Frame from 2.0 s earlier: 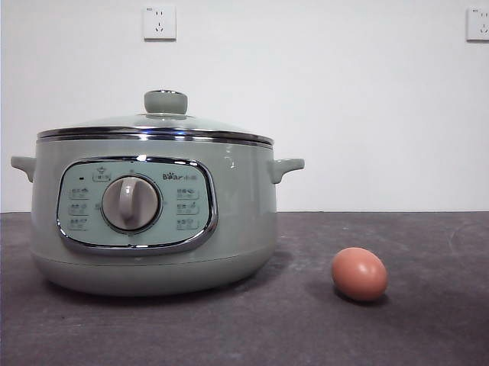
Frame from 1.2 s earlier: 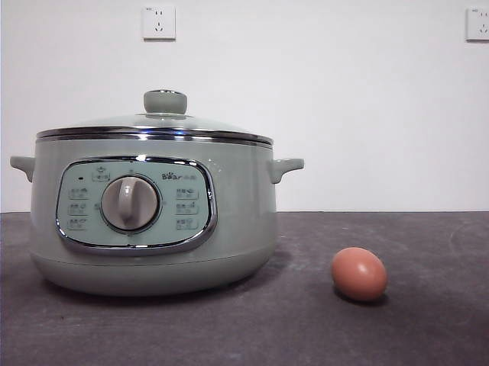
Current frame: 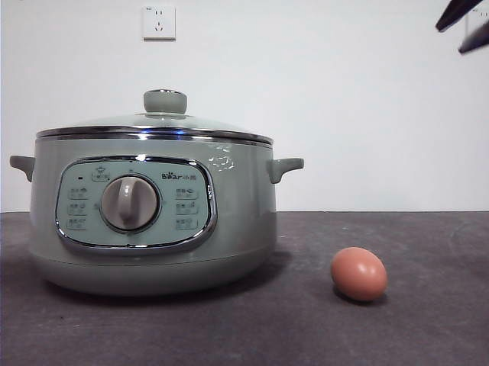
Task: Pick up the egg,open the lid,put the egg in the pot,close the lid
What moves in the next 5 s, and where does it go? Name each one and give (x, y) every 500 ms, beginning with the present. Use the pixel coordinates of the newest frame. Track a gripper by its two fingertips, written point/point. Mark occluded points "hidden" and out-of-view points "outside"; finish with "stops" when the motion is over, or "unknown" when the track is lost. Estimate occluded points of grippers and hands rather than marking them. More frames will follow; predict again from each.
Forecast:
brown egg: (359, 274) (359, 274) (359, 274) (365, 259) (420, 131) (461, 90) (439, 74) (374, 26) (235, 30) (156, 149) hidden
glass pot lid with knob: (156, 124) (156, 124) (156, 124) (156, 124) (156, 124) (156, 124) (154, 108) (149, 66) hidden hidden hidden
left gripper: outside outside outside outside (95, 42)/(123, 31) (149, 95)/(188, 86) (147, 89)/(186, 84) (140, 39)/(179, 35) outside outside outside
right gripper: (438, 30)/(460, 52) (350, 119)/(417, 144) (308, 251)/(380, 261) (333, 272)/(389, 270) (384, 141)/(440, 147) (424, 104)/(482, 108) (403, 84)/(456, 95) (339, 25)/(378, 56) (206, 27)/(241, 57) (135, 154)/(172, 162) (143, 202)/(181, 208)

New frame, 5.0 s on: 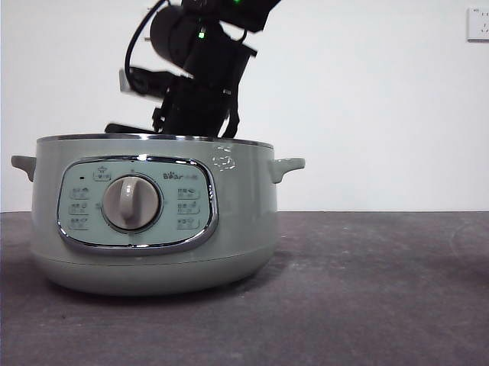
glass pot lid with knob: hidden hidden (94, 3) (117, 47) (143, 87) (158, 117) (156, 122) stops
left gripper: outside outside outside (117, 18)/(157, 21) (139, 58)/(179, 57) (153, 94)/(193, 91) (151, 101)/(193, 97) (135, 68)/(185, 55) outside (44, 67)/(50, 60) (38, 77)/(44, 69)
right gripper: (143, 204)/(181, 210) (137, 195)/(193, 202) (288, 15)/(345, 18) outside outside outside outside outside (419, 6)/(429, 8) (407, 36)/(413, 43) (413, 63)/(419, 71)

